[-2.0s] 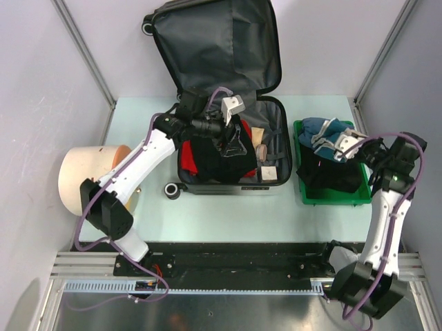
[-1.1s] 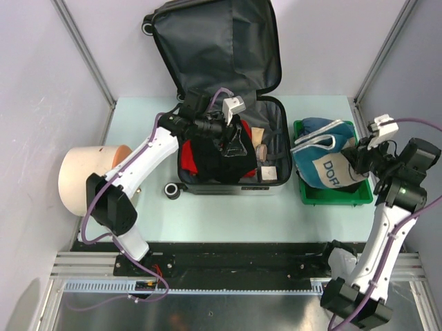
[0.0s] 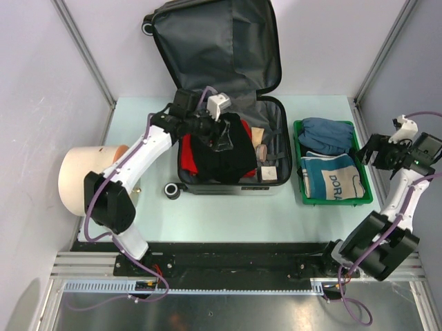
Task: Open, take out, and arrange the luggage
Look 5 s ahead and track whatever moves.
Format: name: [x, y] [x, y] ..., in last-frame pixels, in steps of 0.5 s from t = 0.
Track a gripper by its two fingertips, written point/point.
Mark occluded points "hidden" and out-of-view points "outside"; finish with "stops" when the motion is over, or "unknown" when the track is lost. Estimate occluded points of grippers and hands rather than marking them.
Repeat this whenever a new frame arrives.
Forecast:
black garment: [223, 151] [223, 151] [223, 151] [224, 150] [222, 146] [221, 146] [220, 145] [220, 142] stops
robot's left gripper: [221, 135]/[232, 146] [217, 150]/[224, 164] [223, 162]/[226, 176] [225, 161]/[226, 164] [223, 148]/[224, 150] [223, 148]/[224, 150] [223, 148]/[224, 150] [219, 143]/[224, 152] [221, 143]/[227, 159] [223, 148]/[223, 148] [223, 150]/[223, 150]
robot's right gripper: [356, 153]/[376, 156] [335, 176]/[346, 178] [335, 165]/[352, 166] [303, 153]/[320, 143] [254, 157]/[262, 135] [241, 165]/[240, 142] [231, 167]/[228, 145] [227, 145]/[227, 145] [228, 141]/[228, 140] [231, 147]/[234, 133] [224, 154]/[226, 132]

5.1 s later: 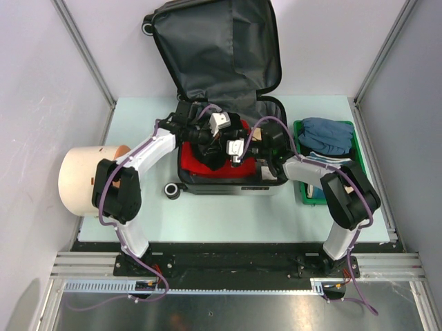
black garment: [216, 141] [231, 133] [256, 122] [311, 150] [326, 193] [329, 183] [343, 172] [335, 162] stops
robot's left gripper: [223, 150]/[223, 150] [214, 137]/[221, 153] [201, 126]/[213, 144] [209, 130]/[218, 148] [217, 134]/[225, 153] [218, 137]/[226, 155] [218, 135]/[226, 154] [216, 135]/[225, 153] [210, 138]/[220, 155] [212, 147]/[217, 167] [216, 153]/[220, 172]
robot's right gripper: [223, 152]/[224, 135] [229, 136]/[230, 136] [271, 104]/[272, 103] [328, 141]/[328, 140] [343, 182]/[343, 182] [331, 163]/[331, 162] [356, 143]/[356, 142] [341, 128]/[341, 128] [333, 128]/[348, 114] [343, 117]/[359, 109] [323, 145]/[335, 143]

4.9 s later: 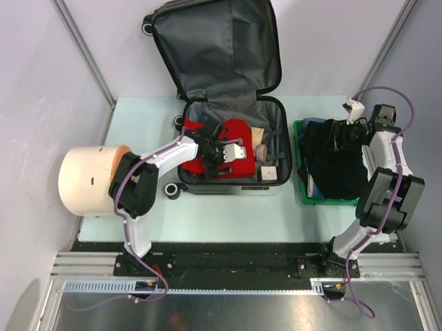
red folded cloth: [218, 148] [218, 148] [218, 148] [218, 148] [216, 146] [214, 145] [213, 145] [213, 144] [225, 134] [251, 128] [318, 170]
robot's left gripper: [215, 156]/[217, 175] [227, 125]/[245, 132] [234, 143]/[252, 146] [238, 146]/[251, 148] [243, 141]/[243, 141] [237, 137]/[237, 137] [235, 136]/[235, 136] [219, 129]/[233, 128] [188, 107]/[209, 107] [187, 110]/[207, 110] [195, 111]/[213, 112]
robot's right gripper: [324, 145]/[335, 142] [318, 126]/[338, 122] [308, 123]/[330, 120] [300, 123]/[322, 121] [271, 128]/[290, 125] [236, 140]/[253, 141] [229, 147]/[244, 150] [232, 146]/[233, 147] [228, 123]/[228, 122] [268, 114]/[268, 113] [348, 154]/[349, 152]

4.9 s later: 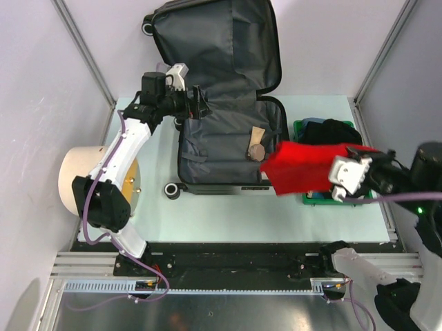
red folded cloth: [316, 168] [330, 187] [337, 176] [345, 169] [340, 160] [336, 154] [336, 154] [337, 154] stops
robot's left gripper: [193, 110]/[212, 111] [206, 114]/[224, 117] [207, 114]/[225, 117] [210, 113]/[227, 116] [207, 115]/[224, 117] [202, 113]/[219, 119] [175, 109]/[194, 115] [129, 120]/[152, 121] [93, 150]/[119, 146] [78, 179]/[106, 176] [69, 198]/[99, 202]
robot's right gripper: [343, 149]/[344, 147] [357, 177]/[357, 175] [347, 176]/[347, 174] [370, 148]/[370, 146] [355, 128]/[355, 127] [346, 130]/[358, 112] [349, 109]/[366, 96] [335, 136]/[351, 131] [309, 99]/[330, 84] [241, 130]/[251, 113] [216, 152]/[221, 137]

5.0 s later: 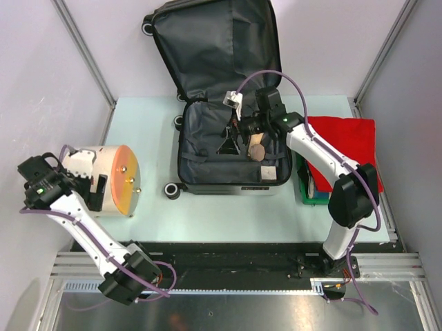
cream round organizer with orange front: [99, 181] [107, 167] [112, 157] stops
robot's left gripper: [70, 199]/[100, 203] [96, 191]/[117, 196] [109, 176]/[128, 179] [90, 140]/[116, 140] [97, 138]/[116, 134] [100, 144]/[118, 141] [93, 130]/[113, 128] [106, 124]/[125, 126] [153, 137]/[160, 154] [165, 158]/[165, 167] [148, 159]/[149, 167]
robot's right gripper: [216, 152]/[220, 137] [197, 151]/[201, 138] [182, 149]/[187, 136] [165, 159]/[167, 146] [160, 168]/[159, 158] [152, 172]/[152, 162] [154, 181]/[154, 169] [156, 182]/[155, 169] [217, 129]/[222, 116] [254, 128]/[262, 117] [259, 127]/[268, 116]

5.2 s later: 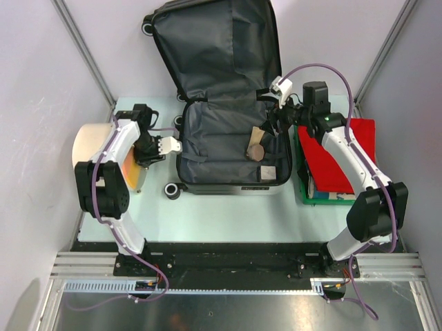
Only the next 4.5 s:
robot's left gripper: [145, 159]/[146, 167] [146, 162]/[146, 170] [149, 163]/[148, 171] [148, 164]/[148, 171] [150, 168]/[150, 169] [148, 164]/[147, 175] [145, 164]/[144, 170] [145, 166]/[145, 166] [149, 143]/[150, 158] [121, 109]/[137, 122]
robot's right gripper: [260, 127]/[269, 116] [260, 128]/[269, 117] [261, 130]/[270, 120] [261, 130]/[271, 120] [261, 130]/[271, 120] [261, 131]/[271, 121] [262, 131]/[271, 122] [262, 131]/[271, 121] [260, 131]/[270, 121] [200, 140]/[205, 128]

